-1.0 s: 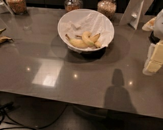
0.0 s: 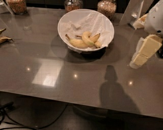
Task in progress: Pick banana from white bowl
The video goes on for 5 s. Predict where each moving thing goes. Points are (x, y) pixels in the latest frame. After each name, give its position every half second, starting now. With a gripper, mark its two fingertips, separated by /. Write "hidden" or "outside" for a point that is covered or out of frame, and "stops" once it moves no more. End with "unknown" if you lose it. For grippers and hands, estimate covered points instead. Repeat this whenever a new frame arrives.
robot gripper with yellow fingers: (133, 66)/(134, 26) (119, 58)/(124, 23) (110, 53)/(117, 23) (106, 52)/(115, 23) (98, 48)/(111, 22) (89, 42)/(105, 21) (83, 37)/(98, 22) (83, 35)/(96, 26) (83, 38)/(95, 30) (82, 39)/(95, 32) (82, 39)/(93, 33)

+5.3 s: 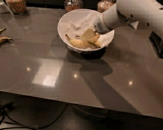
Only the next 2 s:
small curved yellow banana: (88, 40) (88, 40) (88, 40) (90, 38) (92, 37)
robot gripper with yellow fingers: (81, 39)/(93, 33) (81, 41)/(93, 36) (82, 42)/(92, 37) (84, 41)/(92, 37) (86, 40)/(92, 37)

